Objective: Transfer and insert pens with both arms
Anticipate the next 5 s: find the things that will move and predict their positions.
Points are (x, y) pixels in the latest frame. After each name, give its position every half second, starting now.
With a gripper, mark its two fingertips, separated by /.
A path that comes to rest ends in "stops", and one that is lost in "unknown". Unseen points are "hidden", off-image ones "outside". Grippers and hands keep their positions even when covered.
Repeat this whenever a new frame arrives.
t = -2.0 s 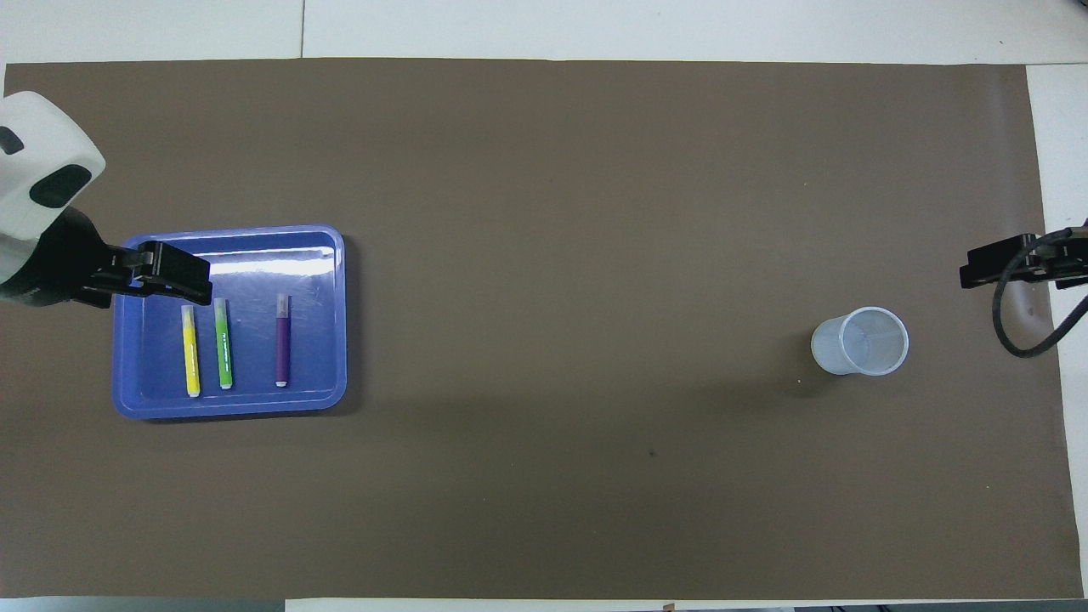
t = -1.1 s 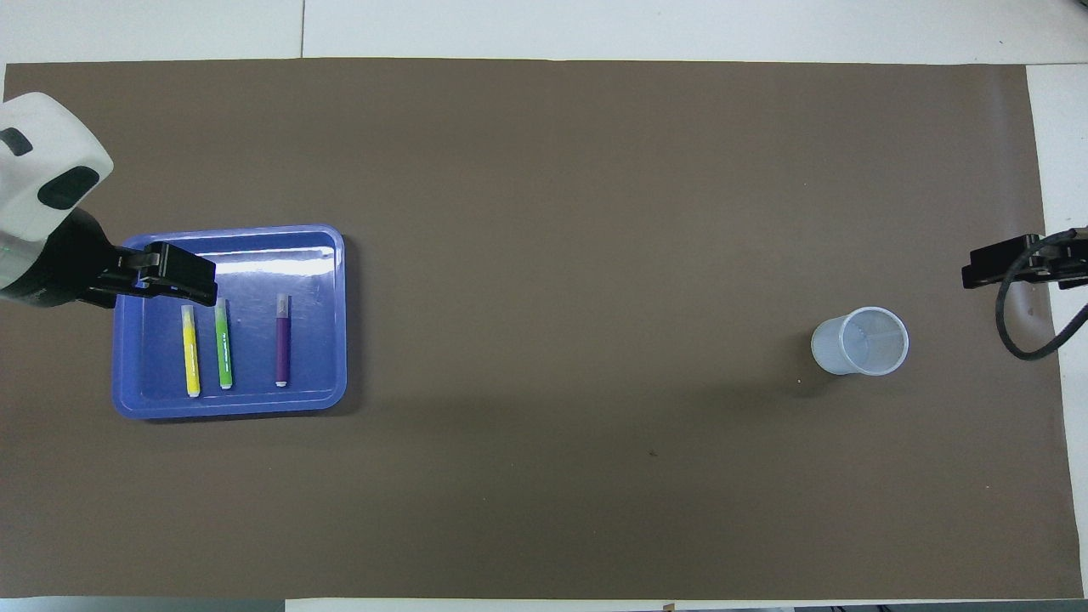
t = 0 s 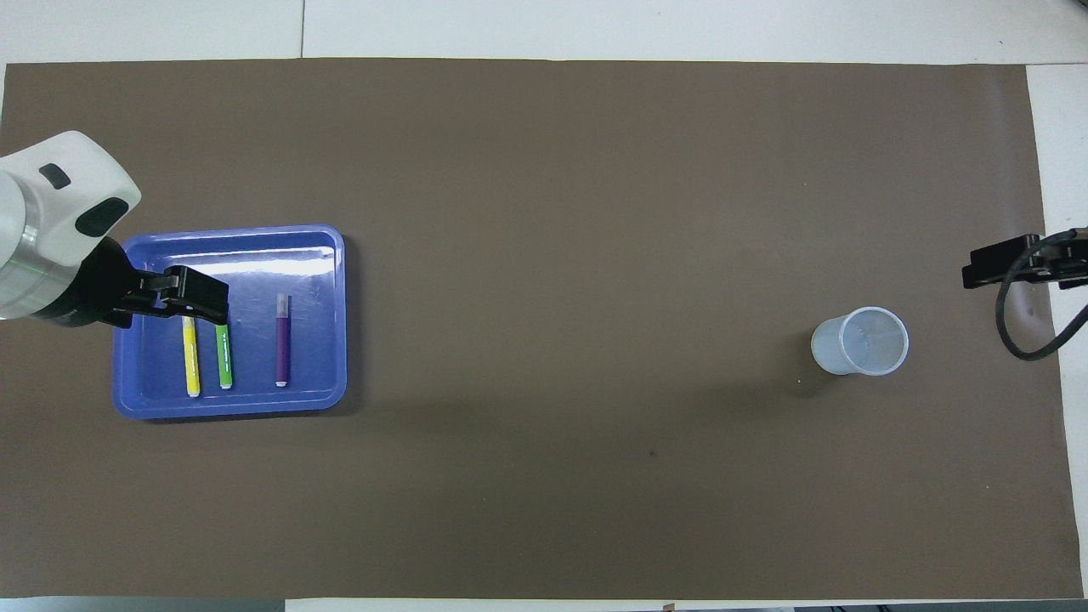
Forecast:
yellow pen: (190, 350) (190, 350) (190, 350) (190, 350) (190, 350) (190, 350) (190, 350) (188, 350) (186, 345) (192, 331) (230, 323)
robot's left gripper: (188, 332)/(103, 335) (162, 345)/(87, 347) (168, 348)/(100, 349) (176, 342)/(115, 347) (187, 343)/(133, 347) (194, 340)/(155, 345) (202, 335)/(169, 340) (191, 335)/(181, 337) (189, 331)/(178, 332) (194, 311)/(182, 314) (246, 294)/(235, 301)
robot's right gripper: (1061, 279)/(971, 278) (1061, 279)/(971, 278) (1061, 279)/(971, 278) (1061, 279)/(971, 278) (1061, 279)/(971, 278) (1061, 279)/(971, 278) (1061, 279)/(971, 278) (1061, 279)/(971, 278) (1061, 279)/(971, 278) (1061, 279)/(971, 278) (1038, 277)/(952, 278)

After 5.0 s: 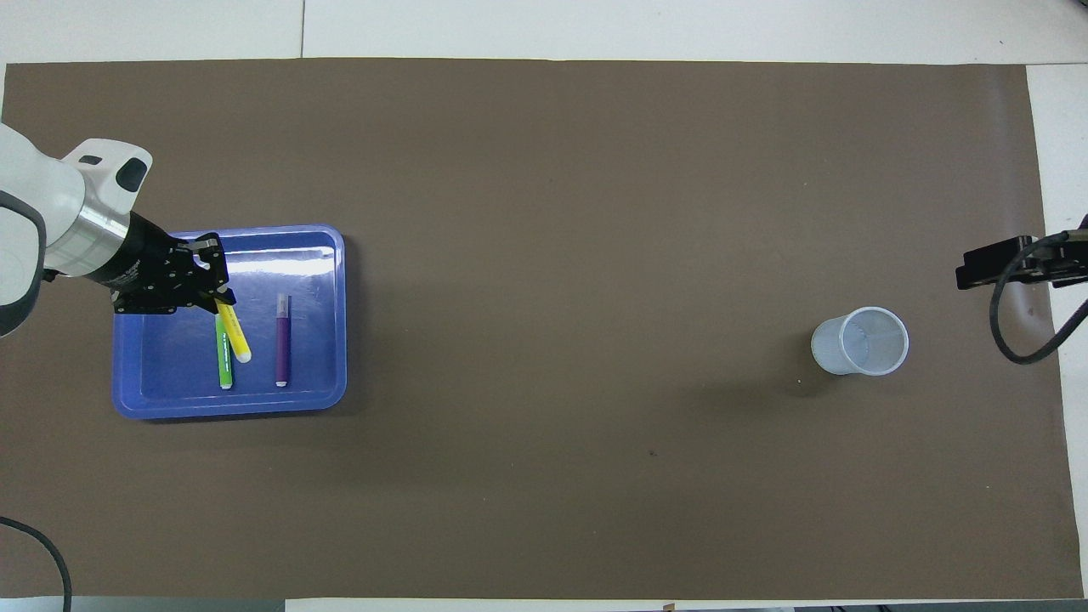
yellow pen: (231, 323) (378, 326) (494, 323) (546, 326) (576, 337) (587, 334) (587, 325) (587, 325) (588, 325) (607, 327) (646, 331)
robot's left gripper: (249, 293)/(238, 301) (368, 310)/(361, 323) (478, 314)/(475, 329) (552, 329)/(554, 343) (573, 341)/(577, 355) (570, 331)/(575, 345) (568, 326)/(573, 339) (571, 326)/(576, 340) (571, 325)/(576, 339) (571, 323)/(576, 339) (558, 296)/(586, 368)
robot's right gripper: (1035, 277)/(949, 278) (903, 282)/(843, 263) (792, 311)/(741, 284) (719, 316)/(661, 291) (655, 328)/(600, 302) (651, 334)/(602, 312) (646, 327)/(605, 306) (638, 321)/(599, 300) (623, 312)/(611, 306) (623, 312)/(612, 306) (666, 313)/(654, 310)

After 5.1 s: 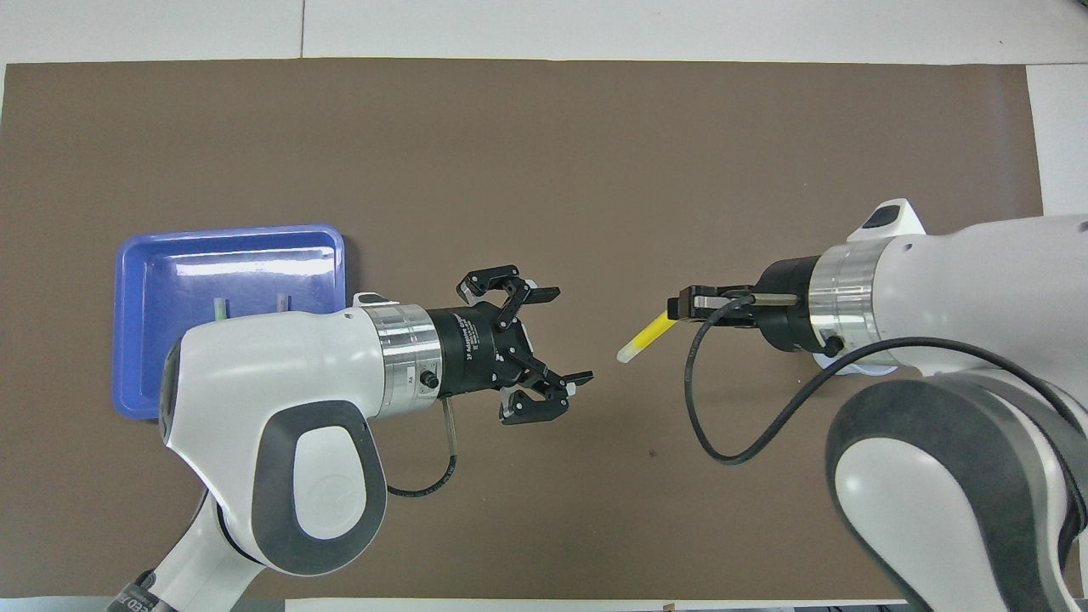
yellow pen: (653, 332) (766, 305) (884, 309) (875, 327) (866, 335) stops
robot's left gripper: (554, 293)/(585, 370) (516, 271)/(545, 346) (488, 263)/(512, 338) (466, 254)/(491, 329) (467, 253)/(489, 329) (461, 268)/(469, 347) (365, 297)/(336, 365) (264, 312)/(206, 351) (218, 318)/(154, 319) (231, 332)/(183, 330) (238, 338)/(194, 336)
robot's right gripper: (688, 309)/(675, 308) (853, 276)/(840, 282) (918, 291)/(904, 297) (887, 317)/(875, 323) (898, 306)/(861, 324) (880, 274)/(815, 298) (759, 279)/(702, 246) (664, 309)/(612, 252) (649, 294)/(607, 230) (640, 294)/(597, 230) (639, 295)/(596, 231)

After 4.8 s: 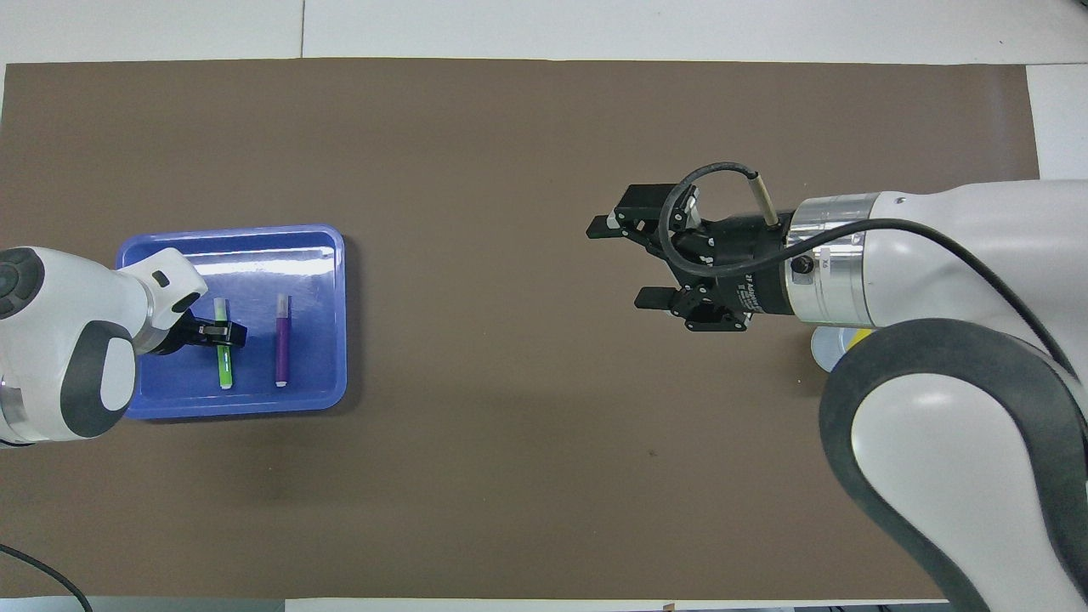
green pen: (223, 343) (223, 343) (223, 343) (211, 343) (221, 324) (314, 294) (420, 289) (472, 289) (518, 308) (541, 319) (542, 317)
robot's left gripper: (237, 337)/(192, 335) (238, 341)/(201, 340) (228, 340)/(217, 339) (220, 340)/(209, 340) (217, 316)/(206, 318) (320, 279)/(313, 290) (429, 282)/(427, 297) (517, 293)/(517, 308) (535, 313)/(536, 328) stops
robot's right gripper: (639, 295)/(596, 231) (638, 295)/(595, 231) (636, 297)/(594, 232) (636, 299)/(593, 234) (635, 300)/(593, 235) (635, 301)/(592, 237) (618, 311)/(571, 252) (593, 317)/(542, 267) (590, 310)/(542, 269) (574, 304)/(544, 280) (572, 307)/(545, 285)

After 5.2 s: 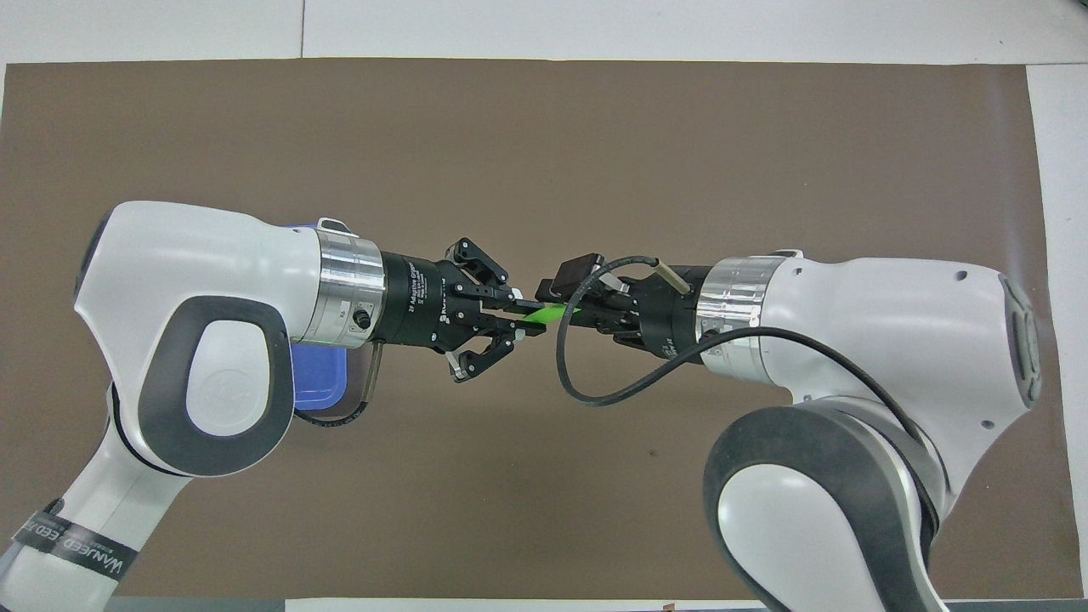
green pen: (542, 316) (544, 316) (549, 319) (572, 336) (763, 318) (870, 311) (885, 322) (865, 331) stops
robot's left gripper: (537, 308)/(538, 323) (542, 308)/(544, 324) (543, 310)/(545, 325) (536, 283)/(543, 348) (469, 269)/(469, 351) (422, 291)/(397, 366) (341, 278)/(304, 344) (306, 294)/(256, 345) (284, 299)/(222, 330) (264, 308)/(199, 313) (289, 326)/(230, 323)
robot's right gripper: (572, 311)/(544, 290) (567, 311)/(548, 296) (566, 311)/(555, 303) (590, 324)/(577, 318) (773, 303)/(760, 306) (900, 290)/(888, 298) (895, 312)/(884, 320) (905, 309)/(871, 332) (884, 284)/(824, 315) (750, 306)/(691, 296) (662, 318)/(606, 281)

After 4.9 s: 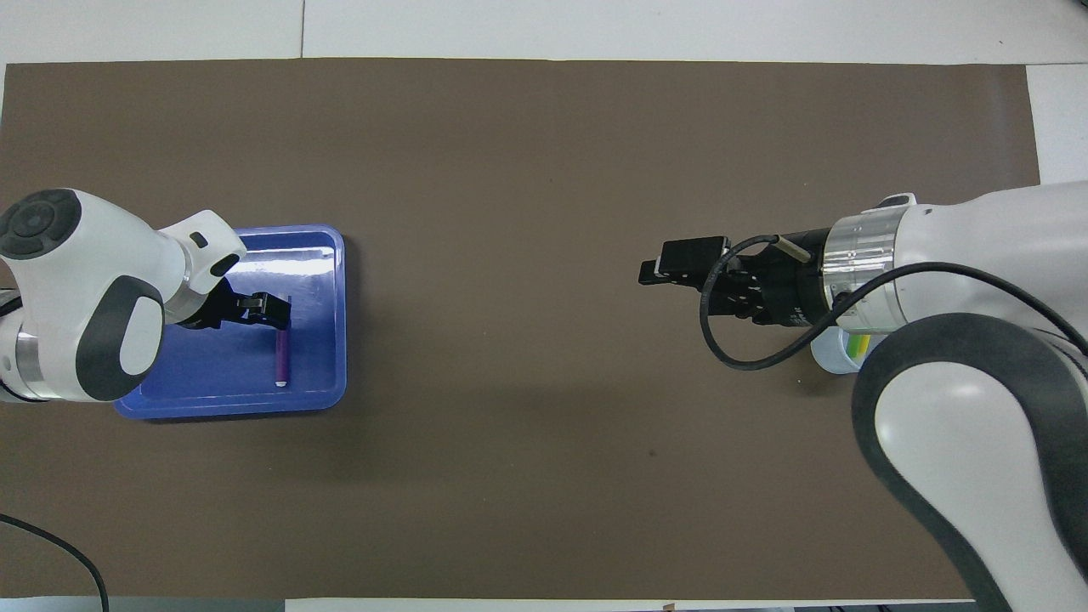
purple pen: (282, 340) (282, 340) (282, 340) (281, 340) (276, 340) (252, 329) (291, 313) (392, 294) (492, 294) (529, 302) (532, 303)
robot's left gripper: (283, 323)/(223, 321) (303, 329)/(249, 324) (300, 331)/(258, 325) (287, 327)/(270, 325) (281, 327)/(271, 326) (257, 313)/(247, 313) (310, 285)/(299, 292) (410, 276)/(404, 289) (490, 279)/(487, 293) (511, 295)/(510, 309) (516, 296)/(516, 310)
robot's right gripper: (691, 306)/(634, 275) (644, 330)/(588, 289) (645, 327)/(590, 286) (645, 327)/(590, 286) (645, 327)/(590, 286) (645, 328)/(590, 287) (645, 329)/(590, 287) (642, 324)/(588, 283) (621, 321)/(568, 278) (601, 323)/(554, 277) (593, 316)/(558, 281)

